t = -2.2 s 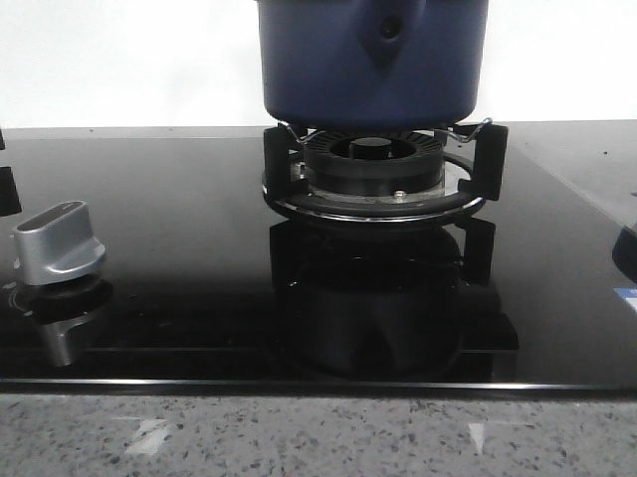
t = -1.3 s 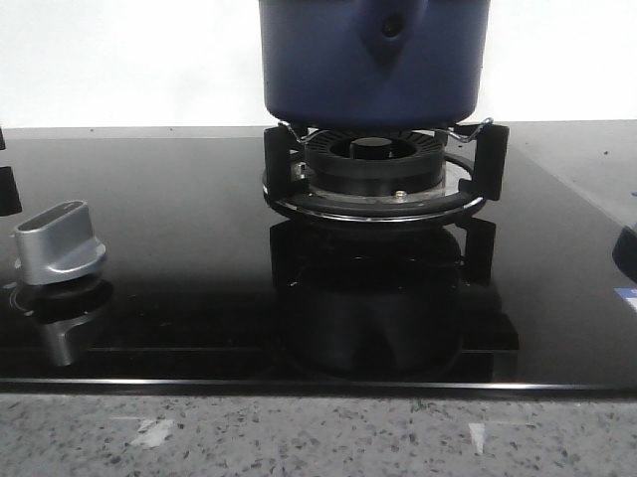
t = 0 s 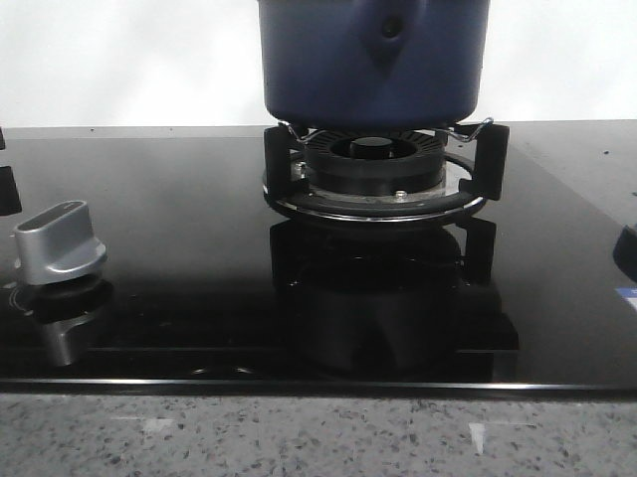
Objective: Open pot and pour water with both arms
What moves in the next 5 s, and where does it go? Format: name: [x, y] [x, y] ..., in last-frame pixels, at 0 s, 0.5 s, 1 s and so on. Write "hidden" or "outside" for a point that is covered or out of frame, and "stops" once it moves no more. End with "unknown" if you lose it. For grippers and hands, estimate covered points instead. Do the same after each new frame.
blue cup: hidden [635, 117] [615, 14] hidden hidden hidden hidden hidden hidden hidden hidden

